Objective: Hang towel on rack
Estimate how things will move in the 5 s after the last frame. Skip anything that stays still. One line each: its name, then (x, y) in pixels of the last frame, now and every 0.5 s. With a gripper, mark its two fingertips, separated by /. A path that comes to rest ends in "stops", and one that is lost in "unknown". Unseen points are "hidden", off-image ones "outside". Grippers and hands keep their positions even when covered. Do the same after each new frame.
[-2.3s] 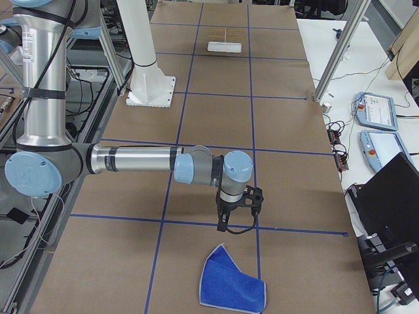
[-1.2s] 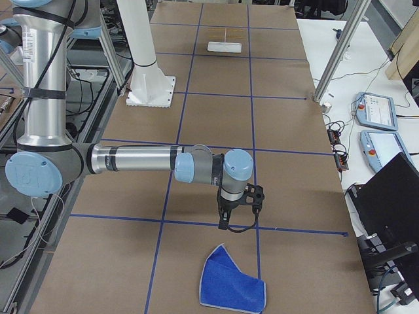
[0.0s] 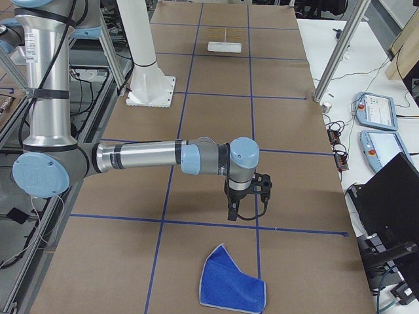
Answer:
blue towel: (230, 285) (230, 285) (230, 285) (230, 285) (230, 285) (230, 285) (231, 285) (233, 284) (251, 243) (273, 195) (268, 141)
robot's left gripper: outside/(244, 1) outside/(243, 1) outside/(243, 2) outside/(243, 2) outside/(243, 2) outside/(244, 2) outside/(244, 2) outside/(244, 1) outside/(245, 1) outside (256, 6)/(261, 9)
robot's right gripper: (233, 195)/(231, 218) (231, 197)/(229, 220) (228, 217)/(230, 240) (225, 240)/(231, 263) (220, 239)/(227, 261) (217, 242)/(224, 263) (218, 250)/(220, 258) (230, 250)/(230, 251) (259, 225)/(259, 225) (281, 170)/(281, 171) (275, 118)/(275, 118)

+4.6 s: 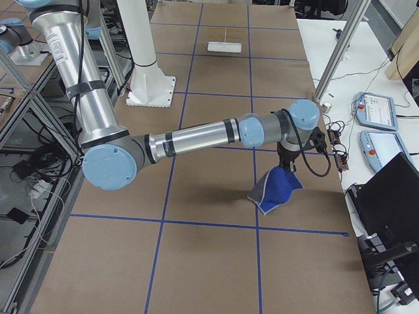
blue towel: (276, 189) (267, 135) (252, 115) (236, 100) (222, 87) (220, 83) (219, 80) stops
robot's left gripper: outside (256, 8)/(262, 11) (251, 26)/(258, 29) (247, 35)/(254, 37) (240, 47)/(247, 49) (238, 59)/(246, 61) (236, 67)/(244, 69) (232, 72)/(239, 75) (230, 75)/(236, 79) (233, 79)/(233, 79) (233, 78)/(234, 79)
robot's right gripper: (281, 163)/(281, 163) (273, 112)/(273, 113) (255, 83)/(255, 83) (230, 70)/(230, 70) (220, 63)/(220, 63) (219, 60)/(219, 60) (217, 57)/(217, 57) stops

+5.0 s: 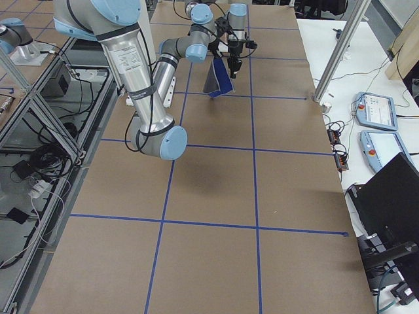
blue towel: (218, 80) (218, 79) (218, 79) (217, 79) (220, 81) (226, 82) (229, 71) (232, 56) (234, 41) (232, 34) (229, 31)
robot's left gripper: (233, 78)/(234, 79) (232, 75)/(238, 78) (229, 77)/(235, 81) (227, 80)/(232, 83) (229, 83)/(231, 84) (235, 79)/(236, 79) (247, 65)/(247, 65) (246, 46)/(246, 46) (242, 34)/(242, 34) (235, 27)/(235, 27) (231, 21)/(231, 21)
robot's right gripper: (217, 57)/(217, 58) (216, 57)/(216, 57) (216, 57)/(216, 57) (216, 57)/(216, 57) (216, 57)/(216, 57) (215, 61)/(215, 61) (211, 71)/(218, 81) (224, 93)/(230, 106) (238, 122)/(243, 137) (247, 141)/(248, 158) (248, 146)/(248, 164)

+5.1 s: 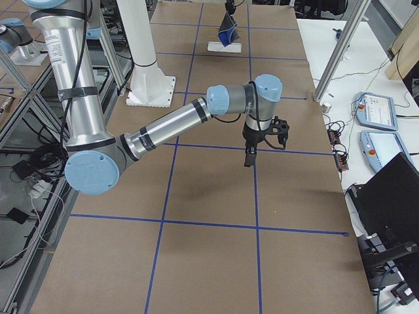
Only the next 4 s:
robot's left gripper: (231, 20)/(231, 20) (232, 19)/(234, 21) (235, 13)/(240, 16) (242, 2)/(245, 5) outside stops
robot's right gripper: (248, 147)/(247, 166) (246, 150)/(245, 168) (246, 152)/(245, 170) (245, 153)/(243, 172) (240, 165)/(236, 185) (231, 189)/(231, 213) (224, 201)/(224, 225) (223, 210)/(220, 234) (224, 217)/(222, 242)

